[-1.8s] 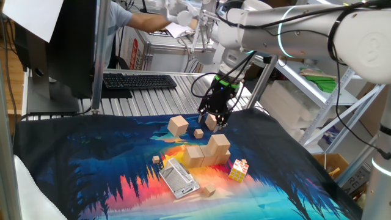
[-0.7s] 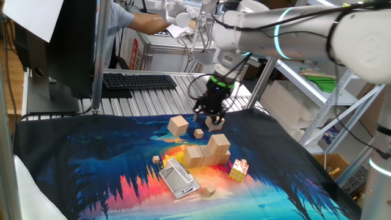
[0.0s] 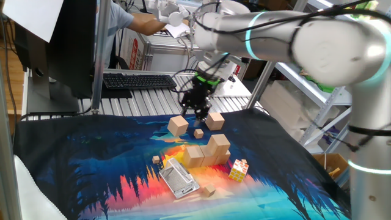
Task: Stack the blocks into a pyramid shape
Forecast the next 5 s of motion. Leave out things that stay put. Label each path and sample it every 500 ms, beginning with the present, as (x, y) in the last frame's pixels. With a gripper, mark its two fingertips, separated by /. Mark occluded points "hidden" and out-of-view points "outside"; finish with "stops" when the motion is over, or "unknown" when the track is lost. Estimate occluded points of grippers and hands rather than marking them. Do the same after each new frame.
gripper: (184, 118)/(194, 126) (178, 113)/(188, 121) (178, 114)/(187, 122) (175, 114)/(184, 122) (176, 114)/(185, 122) (173, 110)/(188, 123) (174, 112)/(186, 122) (174, 110)/(188, 123) (173, 109)/(187, 122) (172, 108)/(185, 121) (170, 107)/(183, 120)

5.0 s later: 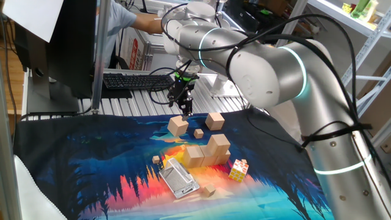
gripper: (170, 107)/(183, 120) (170, 109)/(183, 122) (171, 111)/(184, 124) (172, 113)/(185, 126) (173, 114)/(185, 127) (172, 116)/(185, 129) (172, 119)/(184, 132) (172, 120)/(184, 133) (174, 123)/(183, 132) (174, 117)/(182, 125) (173, 118)/(180, 126)

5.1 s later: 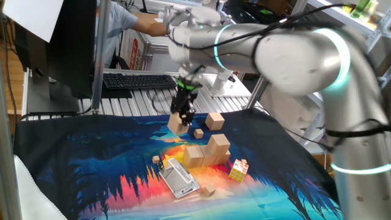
large wooden cube: (178, 123) (178, 121) (178, 119) (178, 117) (180, 117) (180, 116) (180, 117) (180, 117) (182, 116) (189, 115) (193, 118)
gripper: (174, 120)/(181, 128) (174, 119)/(182, 126) (174, 118)/(182, 126) (174, 116)/(183, 123) (176, 115)/(185, 122) (175, 114)/(185, 121) (176, 114)/(186, 122) (176, 114)/(185, 122) (176, 113)/(185, 121) (184, 112)/(193, 119) (188, 110)/(196, 118)

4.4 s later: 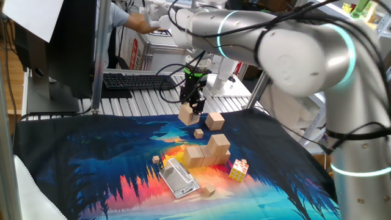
large wooden cube: (189, 114) (192, 117) (195, 120) (199, 123) (200, 129) (202, 134) (204, 139) (205, 140) (205, 141) stops
gripper: (183, 112)/(191, 120) (188, 110)/(195, 117) (191, 116)/(199, 124) (194, 119)/(202, 127) (197, 125)/(205, 134) (198, 130)/(206, 139) (200, 135)/(207, 144) (202, 136)/(209, 146) (202, 137)/(209, 147) stops

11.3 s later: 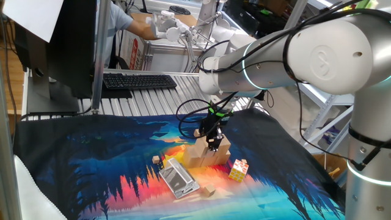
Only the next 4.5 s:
gripper: (202, 143)/(208, 153) (202, 143)/(208, 153) (200, 132)/(208, 144) (199, 129)/(210, 146) (199, 127)/(212, 144) (201, 122)/(212, 135) (201, 117)/(213, 129) (203, 113)/(215, 124) (205, 113)/(217, 123) (206, 114)/(220, 124)

